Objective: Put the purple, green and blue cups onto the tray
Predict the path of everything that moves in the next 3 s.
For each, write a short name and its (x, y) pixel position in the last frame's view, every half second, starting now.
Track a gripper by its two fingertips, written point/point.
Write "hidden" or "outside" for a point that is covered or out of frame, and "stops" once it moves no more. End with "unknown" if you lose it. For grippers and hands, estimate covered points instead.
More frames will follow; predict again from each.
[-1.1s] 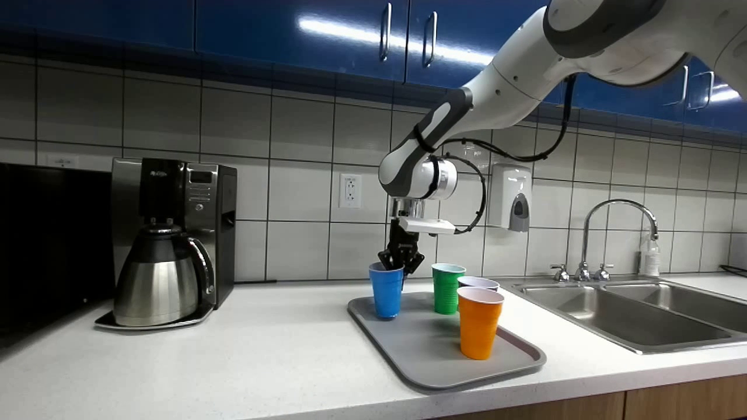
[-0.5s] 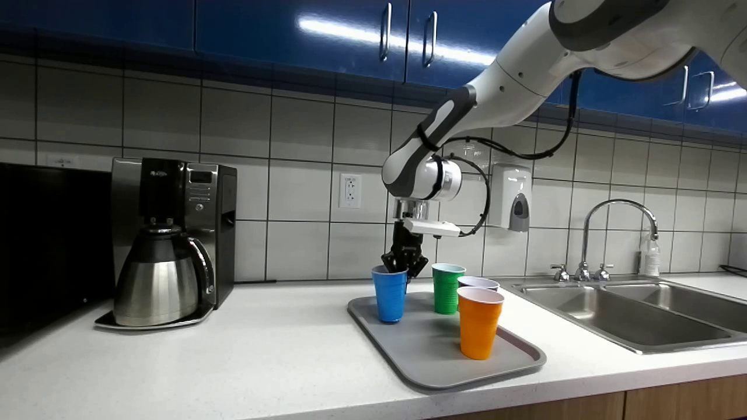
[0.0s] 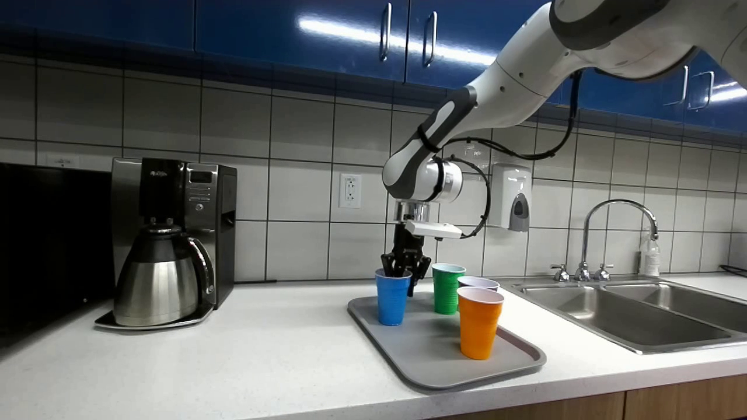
gripper: (409, 296)/(398, 297) (417, 279)/(392, 280) (424, 258)/(399, 260) (436, 259)/(412, 264) (456, 258)/(431, 263) (477, 256)/(447, 260) (488, 257)/(456, 261)

